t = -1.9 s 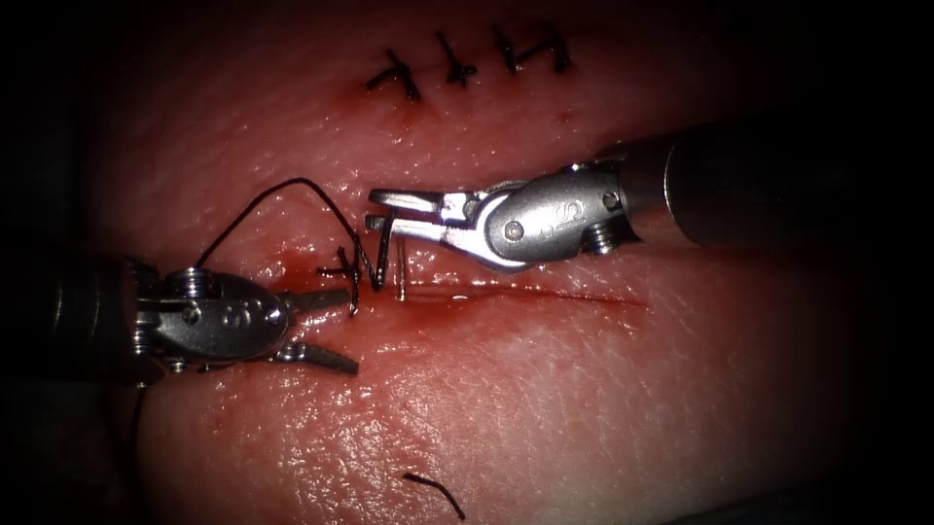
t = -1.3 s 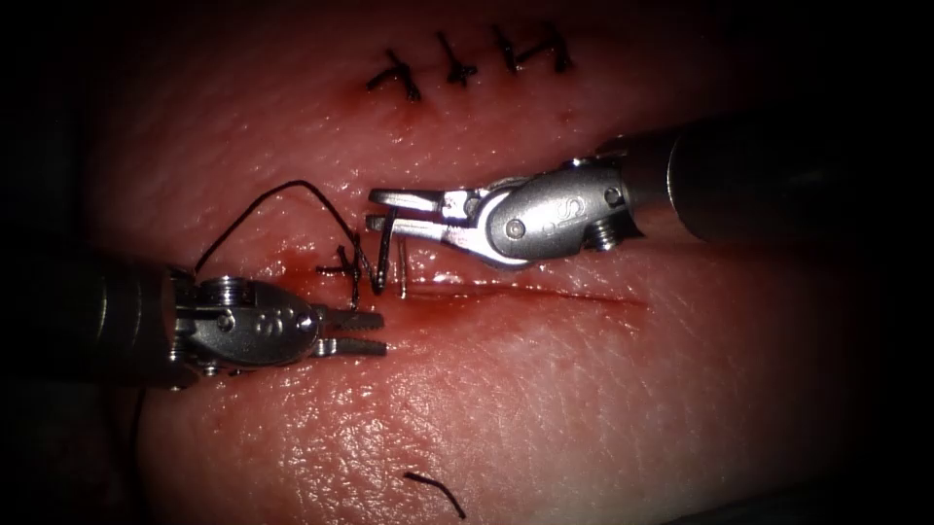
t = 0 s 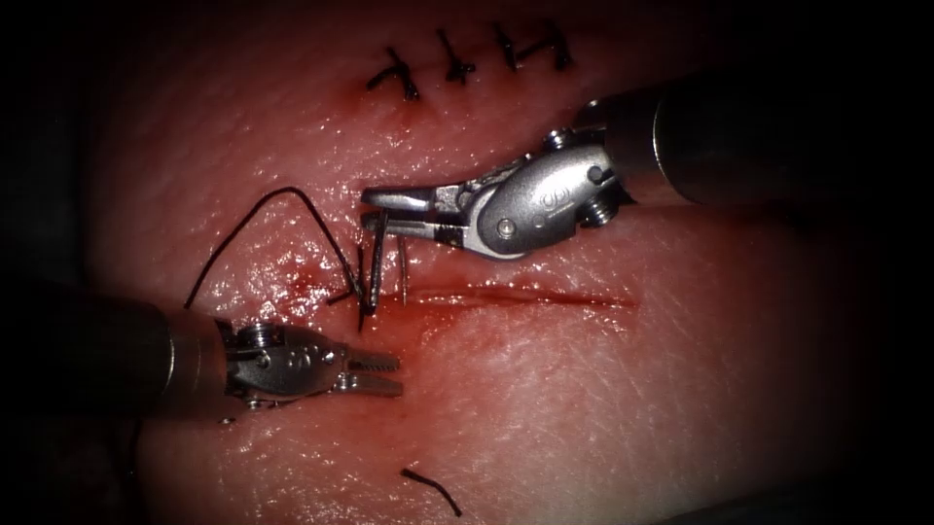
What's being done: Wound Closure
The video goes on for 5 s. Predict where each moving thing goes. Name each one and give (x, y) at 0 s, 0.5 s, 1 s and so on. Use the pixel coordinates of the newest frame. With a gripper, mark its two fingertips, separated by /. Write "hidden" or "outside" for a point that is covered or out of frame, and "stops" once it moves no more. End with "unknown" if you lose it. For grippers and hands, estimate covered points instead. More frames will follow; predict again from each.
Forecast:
curved suture needle: (381, 257) (381, 249) (382, 241) (382, 233) (380, 258) (384, 286) (388, 293) (382, 303) (386, 310) (392, 316) (397, 322)
left gripper: (398, 363)/(403, 389) (394, 363)/(397, 390) (389, 363)/(392, 390) (384, 363)/(387, 391) (381, 362)/(384, 391) (393, 321)/(395, 344) (404, 321)/(407, 340) (409, 351)/(411, 367) (407, 359)/(409, 375) (402, 359)/(405, 376) (398, 359)/(401, 376)
right gripper: (362, 195)/(362, 222) (362, 184)/(362, 210) (363, 173)/(362, 197) (363, 162)/(362, 185) (361, 179)/(361, 201) (368, 204)/(366, 226) (374, 213)/(372, 235) (370, 226)/(370, 247) (374, 237)/(373, 260) (381, 249)/(377, 273) (387, 260)/(381, 284)

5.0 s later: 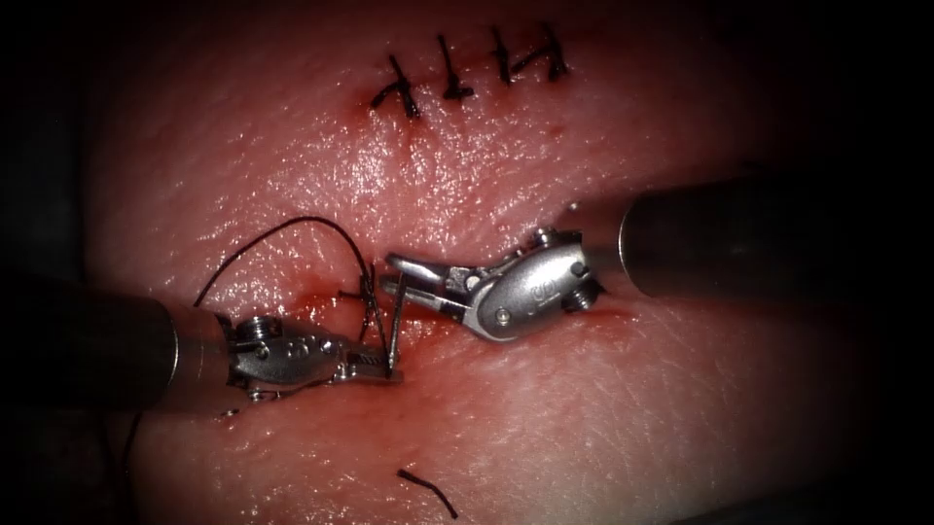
curved suture needle: (397, 322) (409, 293) (409, 258) (398, 238) (387, 217) (395, 183) (390, 195) (380, 214) (384, 223) (388, 218) (393, 218)
black suture thread: (226, 264) (233, 252) (233, 249) (231, 243) (228, 236) (228, 237) (223, 241) (218, 248) (216, 252) (221, 244) (226, 236)
right gripper: (387, 260)/(381, 284) (395, 235)/(391, 257) (388, 200)/(385, 223) (382, 185)/(379, 208) (375, 169)/(373, 193) (375, 122)/(370, 145) (366, 136)/(361, 160) (353, 160)/(348, 184) (350, 167)/(346, 189) (352, 159)/(347, 182) (355, 155)/(349, 182)

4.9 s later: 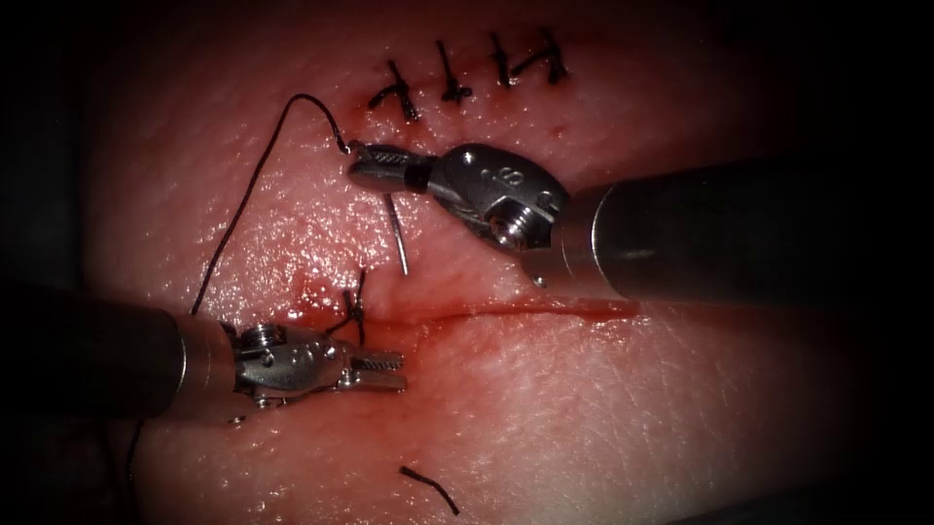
curved suture needle: (391, 211) (398, 243) (405, 275) (412, 306) (409, 290) (406, 274) (407, 277) (407, 284) (408, 290) (410, 285) (412, 276)
black suture thread: (226, 236) (225, 235) (223, 234) (222, 233) (224, 230) (226, 227) (226, 223) (226, 220) (226, 217) (228, 212) (229, 208)
left gripper: (403, 360)/(406, 384) (401, 358)/(405, 383) (400, 356)/(404, 383) (398, 354)/(403, 382) (399, 354)/(403, 381) (400, 353)/(403, 381) (398, 354)/(400, 381) (395, 356)/(397, 382) (392, 358)/(393, 383) (409, 348)/(410, 374) (431, 336)/(431, 361)
right gripper: (353, 150)/(349, 174) (360, 175)/(352, 213) (368, 200)/(356, 253) (375, 225)/(359, 293) (368, 205)/(358, 251) (362, 185)/(356, 210) (377, 184)/(368, 215) (398, 188)/(383, 232) (419, 192)/(398, 249) stops

